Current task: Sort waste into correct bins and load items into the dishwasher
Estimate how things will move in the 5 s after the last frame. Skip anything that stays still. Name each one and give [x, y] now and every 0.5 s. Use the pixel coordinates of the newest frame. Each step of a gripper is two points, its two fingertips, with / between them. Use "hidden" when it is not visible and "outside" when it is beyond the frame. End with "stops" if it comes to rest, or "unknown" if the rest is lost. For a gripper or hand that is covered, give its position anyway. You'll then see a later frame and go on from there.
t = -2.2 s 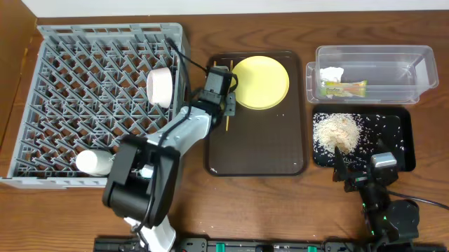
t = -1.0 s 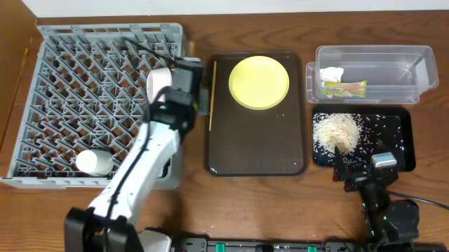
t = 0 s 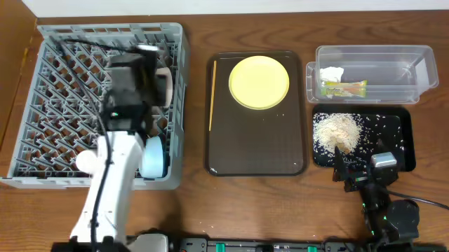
wooden chopstick: [213, 96] [213, 96] [207, 91] [201, 87] [168, 78] hidden hidden [132, 110] stops
yellow plate: [259, 83] [259, 83] [259, 83] [259, 83] [259, 83] [259, 83] [259, 83] [259, 83] [255, 94] [251, 106] [251, 106]
left gripper: [129, 91]/[143, 91] [207, 97]/[218, 98] [202, 94]/[211, 95] [197, 92]/[204, 93] [156, 90]/[162, 90] [131, 96]/[140, 96] [163, 93]/[177, 92] [237, 92]/[250, 87] [231, 101]/[240, 94] [224, 109]/[231, 102] [226, 121]/[230, 115]

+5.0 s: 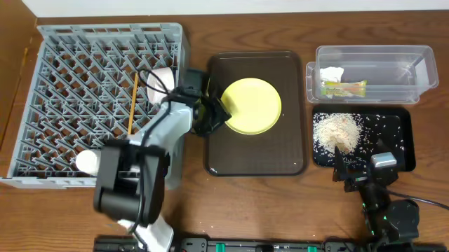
yellow plate: [251, 106] [261, 99] [247, 86] [232, 73] [217, 60] [163, 76] [108, 91] [94, 96] [107, 93] [120, 92] [132, 93]
left gripper: [226, 121]/[230, 115] [241, 121]/[244, 117] [222, 109]/[225, 104] [203, 97]/[206, 92] [184, 85]/[187, 79] [139, 103]/[143, 98] [95, 121]/[99, 117] [86, 124]/[90, 120] [100, 117]/[105, 114] [117, 115]/[137, 112] [134, 114]/[172, 112]

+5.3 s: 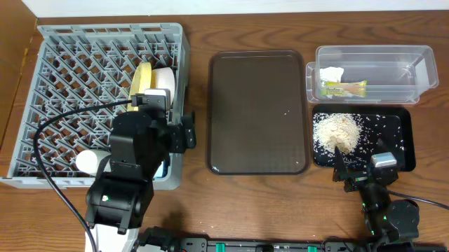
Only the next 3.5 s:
left gripper: [145, 113]/[192, 112] [147, 122]/[196, 121] [149, 124]/[196, 123] [146, 138]/[188, 138] [147, 144]/[187, 143] stops

